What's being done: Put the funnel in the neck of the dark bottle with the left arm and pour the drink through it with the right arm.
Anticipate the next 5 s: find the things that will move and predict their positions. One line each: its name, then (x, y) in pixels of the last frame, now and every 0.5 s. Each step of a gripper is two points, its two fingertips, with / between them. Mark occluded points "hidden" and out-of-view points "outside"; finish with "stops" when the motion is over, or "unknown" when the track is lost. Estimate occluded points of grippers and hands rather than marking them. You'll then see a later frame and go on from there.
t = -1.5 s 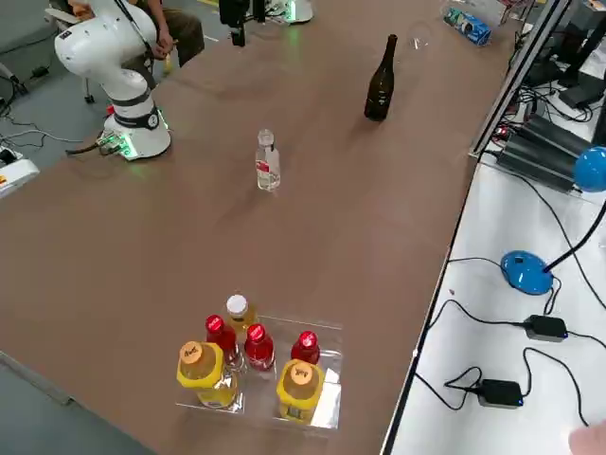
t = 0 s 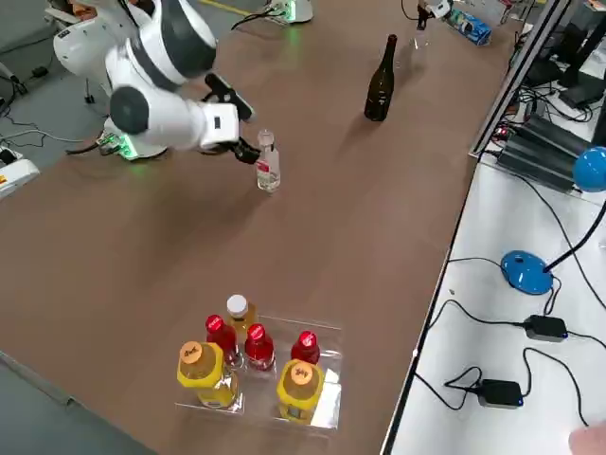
clear funnel: (419, 36) (423, 30) (426, 26) hidden hidden hidden (406, 5) (402, 7) (400, 10) (399, 12) (398, 15)
left gripper: (264, 160)/(252, 119) (270, 172)/(250, 146) (275, 183)/(249, 167) (275, 185)/(249, 168) (279, 183)/(252, 166) (284, 179)/(257, 163) (286, 176)/(261, 161) (284, 172)/(264, 161) (285, 170)/(266, 159) (286, 167)/(267, 157) (287, 165)/(268, 155)
right gripper: (419, 30)/(424, 26) (428, 19)/(433, 15) (436, 9)/(439, 7) outside outside outside outside outside outside outside outside

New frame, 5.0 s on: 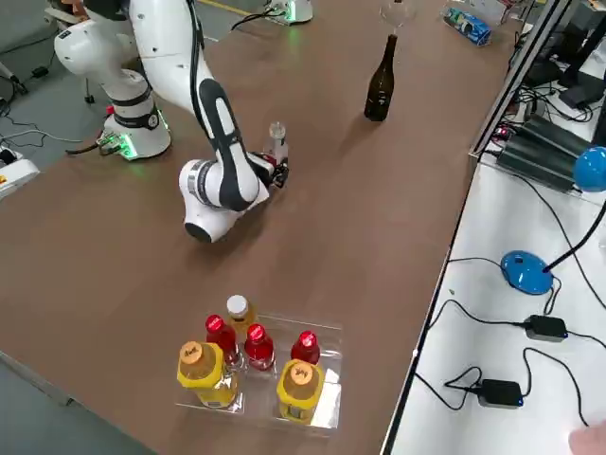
clear plastic bottle with red label: (276, 155) (274, 137) (270, 121) (278, 94) (294, 59) (308, 29) (311, 18) (314, 6) hidden hidden hidden
left gripper: (287, 165)/(268, 155) (285, 154)/(265, 142) (280, 137)/(264, 117) (285, 110)/(272, 85) (298, 75)/(287, 49) (308, 45)/(299, 18) (311, 31)/(302, 10) (313, 18)/(305, 2) outside outside outside
right gripper: outside outside outside outside outside (414, 30)/(399, 7) (411, 32)/(394, 10) (409, 35)/(390, 13) (406, 38)/(384, 21) (403, 39)/(380, 27) (401, 39)/(377, 30)

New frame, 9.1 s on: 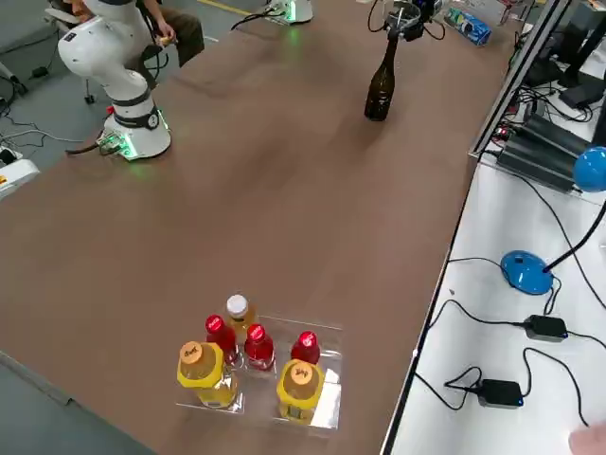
clear plastic bottle with red label: hidden hidden hidden hidden (356, 1) (354, 11) (351, 29) (344, 50) (322, 85) (302, 113) (286, 130)
left gripper: outside outside outside outside outside outside outside (345, 66)/(339, 38) (331, 100)/(319, 73) (315, 128)/(300, 103) (298, 144)/(280, 127)
right gripper: (398, 35)/(388, 30) (398, 35)/(388, 30) (399, 36)/(387, 31) (401, 39)/(384, 32) (404, 42)/(382, 33) (415, 38)/(391, 27) (432, 28)/(409, 16) (446, 21)/(423, 8) outside outside outside

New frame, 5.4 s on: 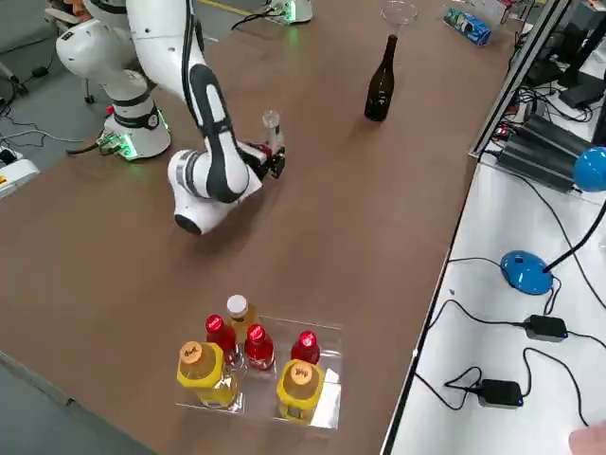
clear plastic bottle with red label: (273, 143) (271, 151) (269, 159) (268, 165) (269, 167) stops
left gripper: (285, 156)/(264, 146) (282, 163)/(262, 153) (280, 170)/(261, 160) (279, 175)/(260, 165) (280, 178)/(261, 167) (281, 180)/(262, 170) (284, 182)/(259, 167) (282, 187)/(254, 168) (276, 193)/(249, 173) (267, 188)/(244, 166) (259, 182)/(240, 159)

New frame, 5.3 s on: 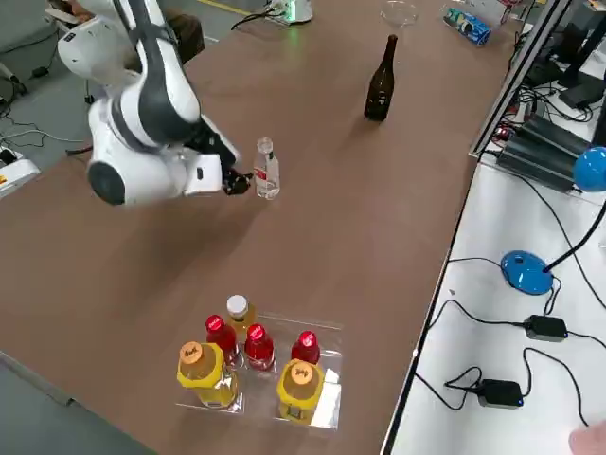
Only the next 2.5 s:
left gripper: (254, 179)/(237, 155) (248, 140)/(244, 110) (243, 100)/(252, 66) (238, 75)/(257, 43) (235, 59)/(260, 33) (232, 44)/(263, 24)

